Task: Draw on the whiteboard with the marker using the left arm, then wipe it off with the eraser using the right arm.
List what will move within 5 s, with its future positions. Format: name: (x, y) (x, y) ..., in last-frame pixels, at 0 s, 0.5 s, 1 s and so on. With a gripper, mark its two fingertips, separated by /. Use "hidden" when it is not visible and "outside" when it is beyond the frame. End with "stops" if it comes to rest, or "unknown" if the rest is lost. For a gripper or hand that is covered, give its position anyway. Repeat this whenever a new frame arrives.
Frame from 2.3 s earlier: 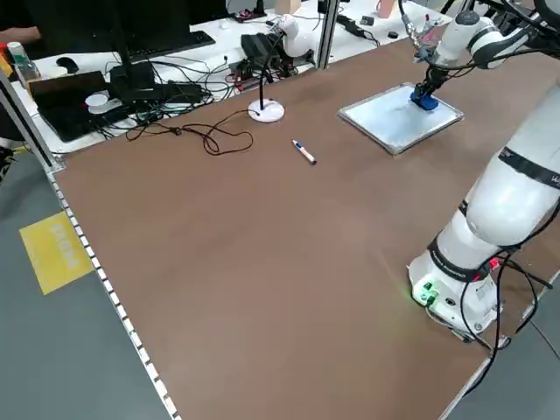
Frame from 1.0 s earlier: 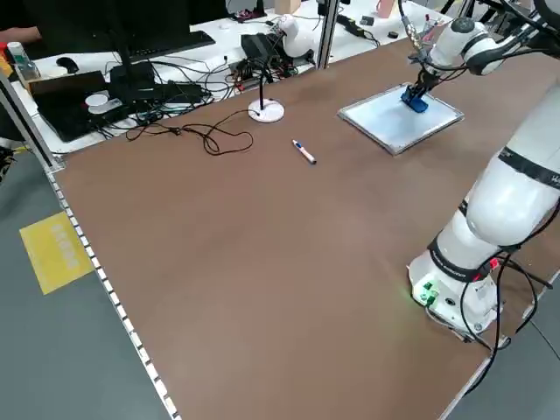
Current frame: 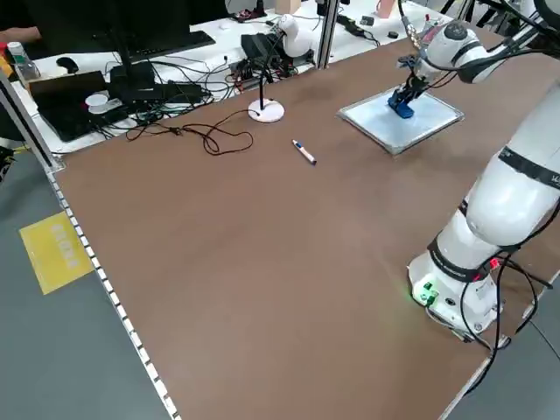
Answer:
blue whiteboard eraser: (401, 108) (405, 91) (410, 75) (424, 63) (444, 54) (460, 50) (469, 55) (478, 60) (485, 65) (487, 71) (488, 76)
robot gripper: (395, 106)/(402, 102) (399, 90)/(406, 86) (404, 74)/(411, 70) (419, 62)/(426, 59) (440, 53)/(447, 50) (457, 49)/(463, 47) (466, 54)/(472, 52) (476, 59)/(481, 57) (482, 65)/(487, 62) (483, 70)/(489, 67) (484, 75)/(490, 72)

